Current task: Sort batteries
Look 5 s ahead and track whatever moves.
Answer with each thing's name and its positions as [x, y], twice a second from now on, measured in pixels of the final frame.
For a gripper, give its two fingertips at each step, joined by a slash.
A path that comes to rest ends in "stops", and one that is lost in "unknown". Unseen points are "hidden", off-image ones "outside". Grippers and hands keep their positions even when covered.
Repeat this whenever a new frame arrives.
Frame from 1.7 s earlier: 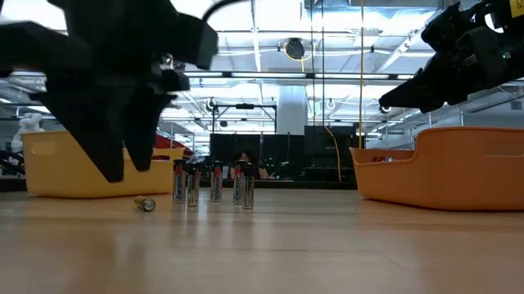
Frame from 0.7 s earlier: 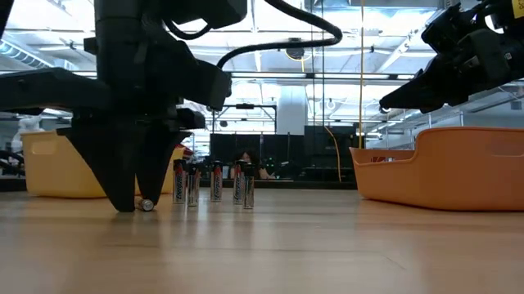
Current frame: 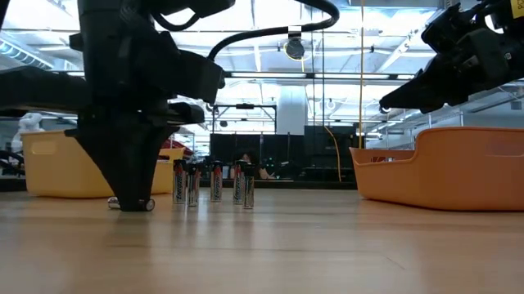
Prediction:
AA battery: [131, 204] [131, 169] [132, 134] hidden hidden hidden hidden hidden hidden hidden hidden
AA battery: [179, 181] [179, 181] [179, 181] [179, 181] [179, 181] [179, 181] [180, 181] [182, 181] [176, 178] [146, 161] [114, 130]
robot's left gripper: [131, 219]/[130, 219] [127, 158]/[126, 158] [143, 123]/[143, 123] [131, 148]/[131, 148] [166, 118]/[168, 117] [148, 158]/[144, 156] [174, 181]/[173, 184] [184, 182]/[184, 184] [184, 187]/[184, 187] [154, 162]/[153, 162] [121, 126]/[117, 131]
robot's right gripper: [384, 101]/[382, 104] [382, 93]/[379, 96] [378, 87]/[376, 90] [380, 96]/[378, 100] [385, 116]/[384, 119] [385, 100]/[384, 102] stops

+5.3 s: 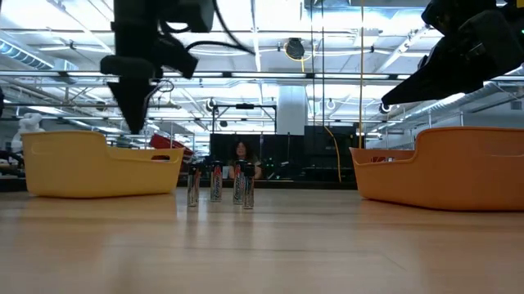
AA battery: [195, 181] [195, 181] [195, 181] [195, 181] [195, 181] [195, 181] [194, 181] [185, 171] [173, 159] hidden hidden
robot's left gripper: [140, 130]/[135, 134] [190, 127]/[175, 128] [196, 148]/[183, 148] [197, 165]/[183, 170] [203, 170]/[194, 169] [202, 178]/[192, 178] [198, 191]/[190, 192] [195, 191]/[192, 192] [178, 172]/[175, 172] [132, 141]/[128, 142] [154, 132]/[148, 136]
robot's right gripper: [386, 100]/[385, 102] [387, 101]/[385, 102] [387, 101]/[386, 102] [387, 101]/[385, 102] [387, 101]/[385, 102] [387, 102]/[386, 104] [389, 105]/[387, 106] [389, 105]/[387, 106] [389, 106]/[388, 107] [389, 121]/[388, 121] [382, 108]/[381, 109]

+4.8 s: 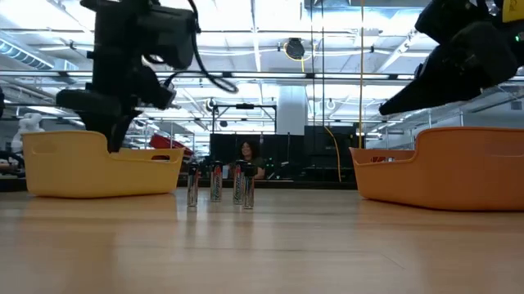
robot's left gripper: [114, 152]/[105, 157] [203, 121]/[199, 121] [228, 137]/[224, 132] [226, 150]/[219, 145] [225, 175]/[217, 173] [220, 196]/[219, 197] [160, 137]/[158, 136] [172, 126]/[170, 118] [205, 141]/[204, 128] [203, 151]/[200, 138] [204, 177]/[199, 169]
robot's right gripper: [383, 112]/[382, 113] [375, 107]/[375, 107] [355, 105]/[354, 104] [345, 100]/[345, 100] [342, 101]/[341, 101] [344, 106]/[343, 106] [345, 109]/[344, 109] [346, 114]/[346, 113] [348, 119]/[347, 119] [348, 120]/[347, 120] [349, 129]/[348, 128]

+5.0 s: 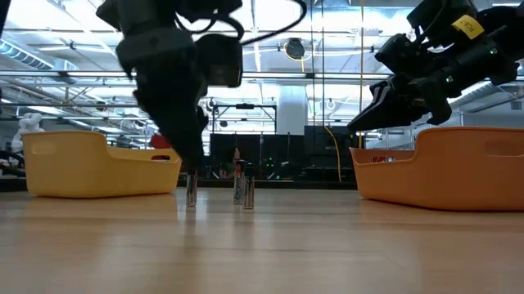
AA battery: [192, 185] [191, 185] [180, 177] [150, 142] hidden hidden hidden hidden hidden hidden hidden
robot's left gripper: [204, 177]/[199, 169] [201, 196]/[196, 197] [180, 194]/[179, 195] [140, 153]/[139, 153] [142, 141]/[142, 140] [128, 166]/[129, 165] [134, 163]/[135, 162] [133, 164]/[137, 159] [152, 130]/[155, 125] [212, 147]/[213, 142] [233, 153]/[234, 145]
robot's right gripper: [349, 129]/[348, 128] [348, 129]/[348, 129] [348, 130]/[348, 129] [350, 132]/[349, 132] [349, 131]/[349, 131] [349, 131]/[348, 131] [349, 131]/[348, 130] [348, 129]/[347, 129] [349, 131]/[348, 131] [356, 136]/[356, 136] [359, 130]/[359, 130]

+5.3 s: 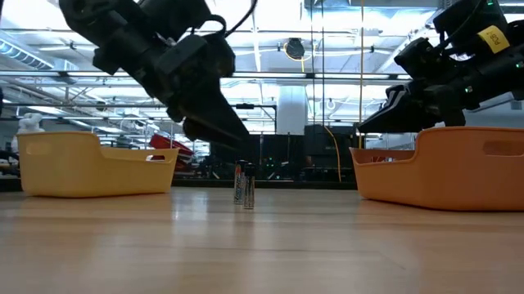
AA battery: [239, 182] [239, 182] [240, 182] [181, 122] [115, 133] hidden hidden hidden hidden hidden hidden
robot's left gripper: [247, 149]/[249, 138] [250, 184]/[253, 178] [248, 201]/[248, 202] [162, 123]/[162, 122] [125, 140]/[134, 134] [248, 131]/[248, 113] [266, 180]/[265, 175] [275, 196]/[275, 197] [152, 113]/[151, 113] [109, 155]/[109, 155] [148, 132]/[150, 130]
robot's right gripper: [359, 130]/[359, 129] [359, 130]/[359, 130] [360, 131]/[359, 131] [362, 135]/[361, 135] [364, 132]/[363, 132] [363, 132]/[363, 131] [365, 135]/[364, 134] [362, 129]/[362, 129] [372, 73]/[371, 74] [389, 49]/[389, 50] [391, 40]/[391, 41]

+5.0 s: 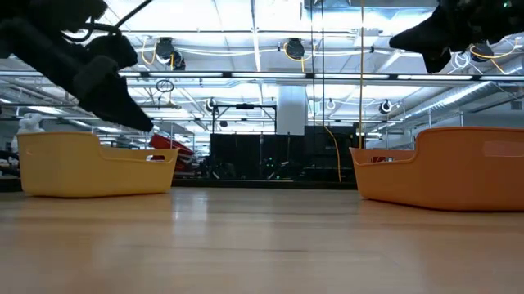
robot's left gripper: [151, 130]/[152, 127] [159, 109]/[160, 107] [152, 98]/[152, 97] [146, 112]/[146, 112] [149, 102]/[149, 102] stops
robot's right gripper: [391, 41]/[391, 42] [388, 57]/[388, 57] [387, 77]/[387, 77] [391, 69]/[391, 69] [390, 87]/[390, 87] [393, 119]/[393, 119] stops

